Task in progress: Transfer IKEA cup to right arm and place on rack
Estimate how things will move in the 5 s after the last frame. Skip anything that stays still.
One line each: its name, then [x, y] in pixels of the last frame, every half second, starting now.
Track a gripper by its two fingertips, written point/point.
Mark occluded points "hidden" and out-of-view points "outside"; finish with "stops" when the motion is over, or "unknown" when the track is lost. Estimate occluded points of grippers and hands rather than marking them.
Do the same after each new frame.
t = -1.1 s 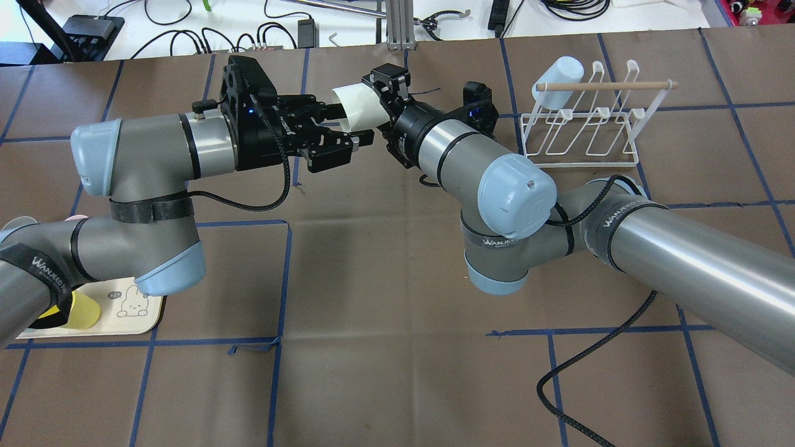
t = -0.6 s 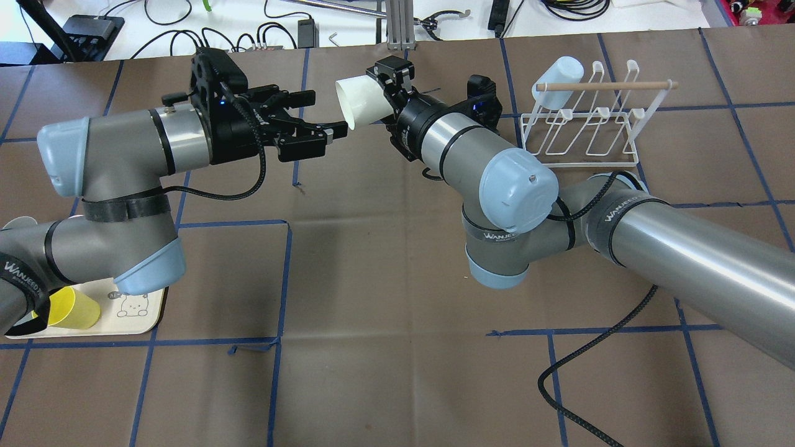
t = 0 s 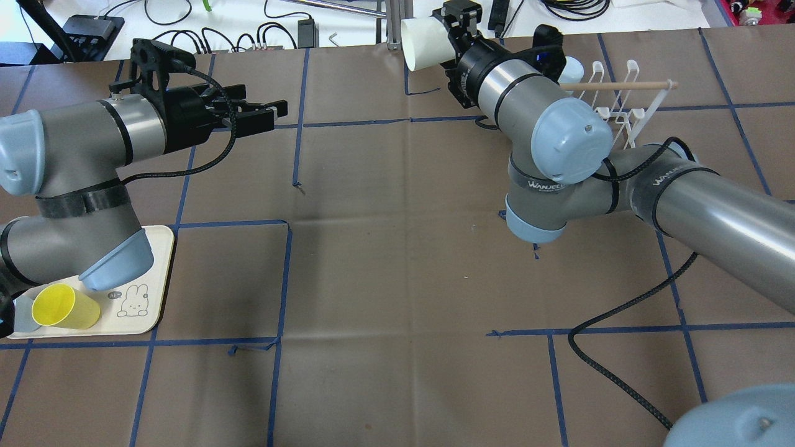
white cup: [427, 42] [503, 29] [578, 16] [634, 14] [649, 24] [645, 36] [641, 48] [620, 79] stops
robot's left gripper: [248, 91]/[286, 106] [212, 106]/[255, 105] [195, 127]/[245, 121] [169, 136]/[227, 127] [161, 145]/[222, 135] [180, 152]/[241, 142] [183, 150]/[242, 146] [167, 144]/[229, 141] [165, 144]/[227, 141] [171, 146]/[232, 141] [172, 147]/[233, 141]
robot's right gripper: [439, 14]/[441, 54] outside/[532, 21] outside/[612, 1] outside outside [640, 11]/[675, 16] [632, 29]/[666, 34] [626, 35]/[672, 43] [629, 25]/[676, 34] outside/[684, 6] [609, 18]/[664, 27]

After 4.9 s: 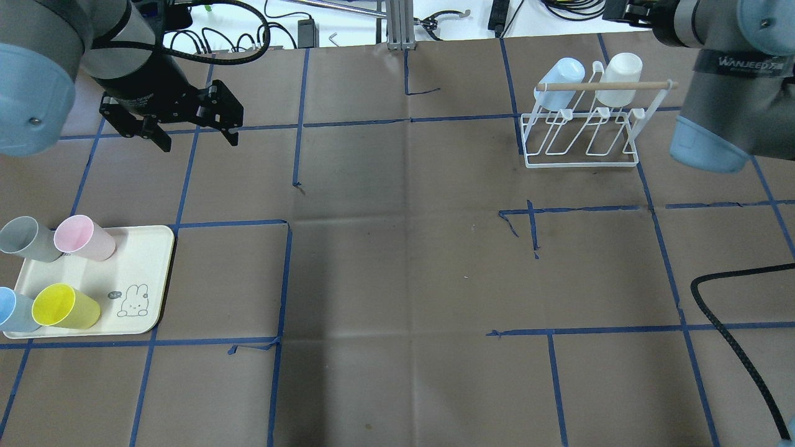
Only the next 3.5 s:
robot's right gripper: [613, 14]/[667, 23] [592, 66]/[647, 76] [559, 102]/[621, 108] [537, 132]/[604, 130] [536, 139]/[603, 136] stops

